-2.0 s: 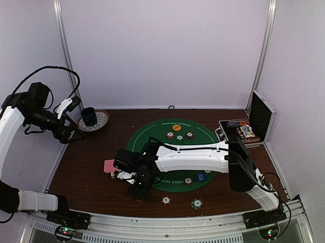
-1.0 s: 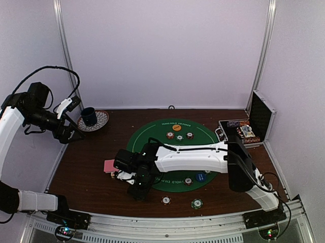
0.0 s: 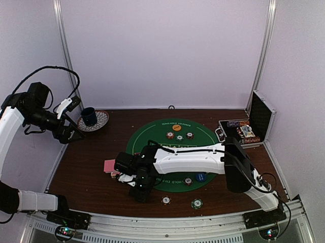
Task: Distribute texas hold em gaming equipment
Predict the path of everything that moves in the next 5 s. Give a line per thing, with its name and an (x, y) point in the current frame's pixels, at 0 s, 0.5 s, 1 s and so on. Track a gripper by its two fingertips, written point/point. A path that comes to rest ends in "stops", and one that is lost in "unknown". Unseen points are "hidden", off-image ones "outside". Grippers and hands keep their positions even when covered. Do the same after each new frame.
robot's right gripper: (139, 200)/(144, 189) (139, 199)/(144, 190) (139, 200)/(144, 190) (138, 198)/(143, 189) (137, 199)/(143, 188) (137, 198)/(143, 189) (139, 198)/(143, 191) (138, 198)/(142, 191) (140, 186)/(145, 179) (188, 165)/(195, 161) (196, 161)/(203, 157)

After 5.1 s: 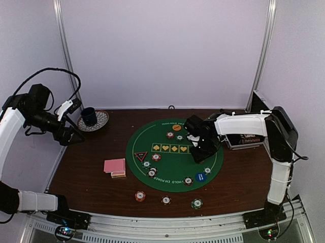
robot's left gripper: (78, 129)/(84, 140) (78, 129)/(85, 140) (80, 134)/(86, 145) (92, 149)/(96, 162) (105, 155)/(106, 170) (109, 156)/(108, 172) (110, 156)/(109, 173) (110, 158)/(108, 175) stops
robot's right gripper: (197, 161)/(203, 158) (196, 167)/(202, 164) (192, 162)/(206, 156) (176, 149)/(194, 143) (173, 147)/(192, 145) (172, 150)/(191, 148) (172, 152)/(192, 150) stops

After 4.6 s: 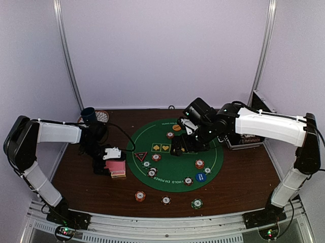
red-backed card deck: (115, 166) (115, 166) (115, 166) (116, 166) (115, 166) (115, 164) (114, 159) (115, 154) stops
red-backed playing card: (115, 165) (115, 165) (115, 165) (116, 165) (115, 164) (115, 163) (114, 158) (115, 153) stops
robot's left gripper: (111, 158)/(110, 175) (111, 161)/(110, 173) (111, 161)/(110, 173) (111, 161)/(110, 173) (111, 162)/(110, 173) (110, 161)/(110, 172) (109, 155)/(109, 167) (110, 152)/(110, 163) stops
robot's right gripper: (171, 154)/(190, 151) (171, 154)/(190, 151) (171, 154)/(190, 151) (169, 154)/(187, 152) (166, 158)/(183, 155) (164, 161)/(181, 158) (142, 156)/(157, 160) (126, 147)/(136, 156) (123, 149)/(130, 158) (117, 148)/(123, 156) (116, 151)/(118, 154)

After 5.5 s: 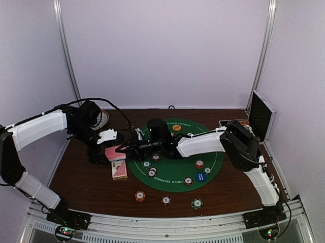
robot's left gripper: (112, 147)/(110, 165) (117, 147)/(116, 163) (116, 148)/(115, 161) (115, 144)/(115, 162) (116, 146)/(116, 163) (117, 148)/(117, 165) (117, 148)/(117, 162) (117, 149)/(117, 161) stops
robot's right gripper: (116, 152)/(118, 154) (113, 151)/(115, 154) (115, 152)/(117, 154) (116, 152)/(117, 154) (116, 153)/(118, 155) (116, 153)/(118, 156) (117, 153)/(118, 155) (117, 153)/(120, 158) (116, 154)/(121, 160) (119, 152)/(123, 157) (121, 150)/(126, 155)

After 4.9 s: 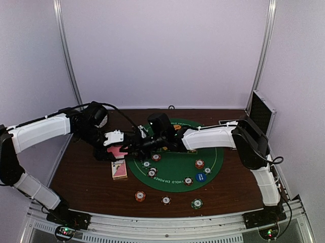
red-backed playing card: (117, 151) (117, 152) (117, 152) (118, 151) (122, 150) (131, 146) (138, 143) (139, 143) (135, 144) (140, 143) (141, 144)
queen of clubs card: hidden hidden hidden hidden hidden (128, 148) (139, 150) (136, 161) stops
robot's left gripper: (115, 148)/(115, 160) (115, 148)/(114, 161) (114, 148)/(114, 161) (114, 149)/(114, 161) (114, 148)/(113, 161) (113, 149)/(113, 161) (112, 149)/(112, 162) (112, 150)/(111, 162) (111, 150)/(111, 163) stops
robot's right gripper: (121, 151)/(125, 155) (123, 149)/(127, 154) (124, 150)/(126, 152) (124, 149)/(124, 149) (129, 147)/(129, 147) (138, 144)/(138, 144) (146, 141)/(146, 141) (145, 142)/(145, 142) (141, 145)/(141, 145) (145, 141)/(145, 141) (146, 142)/(147, 143)

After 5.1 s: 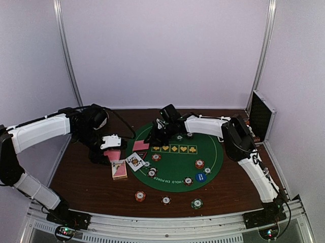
queen of clubs card: (135, 161) (135, 161) (135, 161) (135, 161) (134, 161) (132, 161) (133, 160) (128, 162) (103, 181) (95, 195) (95, 195)
robot's left gripper: (110, 152)/(109, 164) (109, 152)/(108, 165) (109, 153)/(108, 165) (109, 152)/(108, 165) (109, 152)/(108, 165) (109, 152)/(108, 165) (108, 153)/(107, 165) (106, 152)/(105, 165) (103, 153)/(102, 166) (103, 153)/(102, 166) (109, 148)/(108, 161)
robot's right gripper: (145, 142)/(149, 144) (150, 142)/(158, 146) (140, 155)/(147, 157) (140, 161)/(146, 162) (138, 162)/(142, 163) (135, 163)/(138, 164) (137, 166)/(137, 166) (132, 162)/(132, 162) (107, 180)/(112, 182) (123, 166)/(131, 171) (123, 153)/(131, 161)

